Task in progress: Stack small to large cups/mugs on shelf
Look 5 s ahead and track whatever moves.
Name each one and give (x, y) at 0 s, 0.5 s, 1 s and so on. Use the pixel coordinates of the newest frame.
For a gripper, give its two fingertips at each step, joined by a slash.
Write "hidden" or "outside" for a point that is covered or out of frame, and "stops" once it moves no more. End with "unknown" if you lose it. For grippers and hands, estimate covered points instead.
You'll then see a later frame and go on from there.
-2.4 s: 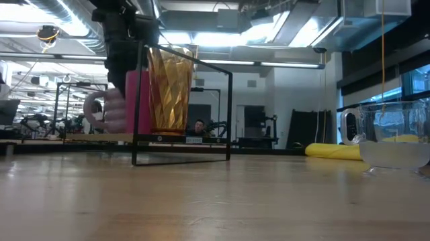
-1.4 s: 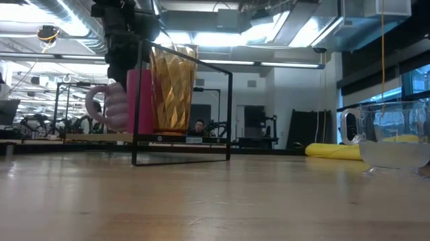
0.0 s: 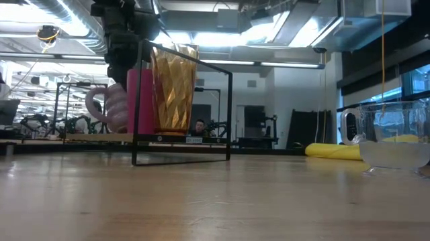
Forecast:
robot's left gripper: (127, 94)/(127, 92) (127, 95)/(127, 95) (126, 95)/(126, 94) (123, 96)/(123, 95) (128, 95)/(129, 92) (127, 95)/(127, 92) (136, 67)/(137, 64) (115, 92)/(117, 91) (117, 103)/(119, 102) (115, 104)/(117, 103) (145, 59)/(146, 57)

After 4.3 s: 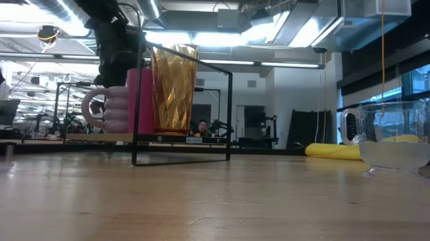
clear glass footed mug: (390, 137) (390, 137) (390, 137) (390, 137) (390, 137) (390, 137) (388, 137) (382, 137) (373, 138) (369, 139) (369, 139)
robot's left gripper: (120, 102)/(122, 100) (120, 90)/(122, 89) (145, 28)/(146, 25) outside outside outside outside stops
robot's right gripper: outside outside outside (339, 15)/(344, 30) (364, 46)/(381, 62) (392, 73)/(405, 87) (388, 76)/(392, 91) (397, 92)/(397, 95) (366, 52)/(366, 59) (370, 77)/(375, 87) (357, 95)/(363, 103)

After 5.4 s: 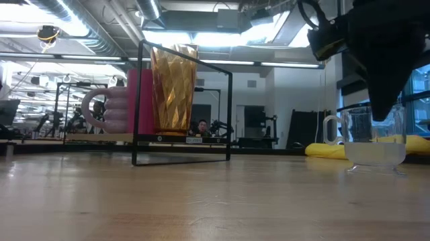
clear glass footed mug: (369, 139) (381, 138) (392, 135) (395, 127) (397, 116) (403, 121) (398, 134) (384, 135) stops
robot's right gripper: (367, 113)/(368, 116) (385, 113)/(385, 113) (401, 108)/(400, 108) outside (418, 78)/(409, 77) outside/(429, 79) outside/(426, 118) (415, 76)/(372, 72) (330, 31)/(310, 45) (355, 83)/(340, 94) (339, 83)/(327, 95)

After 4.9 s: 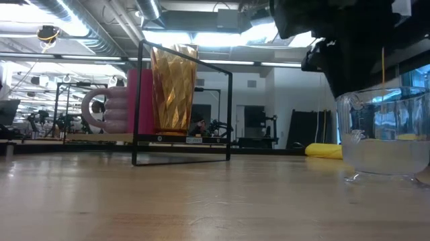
clear glass footed mug: (384, 135) (384, 135) (386, 135) (367, 133) (356, 133) (358, 133) (358, 133) (358, 133) (334, 129) (263, 125) (263, 125)
robot's right gripper: (341, 83)/(329, 95) (346, 100)/(331, 110) (335, 106)/(322, 115) (323, 106)/(320, 109) (287, 69)/(284, 72) (224, 50)/(223, 54) (320, 127)/(320, 127) (341, 139)/(341, 139) (320, 106)/(321, 107) (232, 101)/(233, 102) (286, 39)/(286, 40)

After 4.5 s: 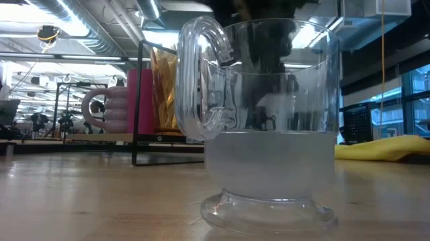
clear glass footed mug: (263, 125) (263, 125) (263, 125) (206, 123) (79, 121) (13, 123) stops
robot's left gripper: outside outside outside outside outside outside outside outside (63, 29)/(57, 21) (36, 16)/outside (27, 65)/(18, 49)
robot's right gripper: (232, 101)/(233, 102) (286, 39)/(286, 40) (323, 73)/(323, 75) (293, 75)/(293, 78) (119, 58)/(120, 61) (107, 91)/(108, 93) outside/(173, 0) outside outside outside outside

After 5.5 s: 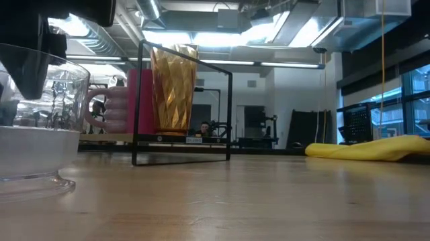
clear glass footed mug: (13, 123) (13, 117) (19, 81) (38, 40) (62, 45) (87, 44) (97, 37) (83, 50) (89, 70) (95, 90) (99, 105)
robot's left gripper: (28, 94)/(20, 81) (28, 104)/(23, 98) (36, 74)/(36, 74) (22, 45)/(22, 45) (63, 54)/(63, 54) (80, 50)/(80, 50) (98, 38)/(98, 38) (63, 53)/(63, 53) (69, 79)/(69, 79) (82, 95)/(82, 95) (92, 95)/(92, 95)
robot's right gripper: outside outside outside outside outside outside/(295, 4) outside/(289, 11) outside/(286, 10) outside/(281, 6) outside/(275, 2) outside/(269, 11)

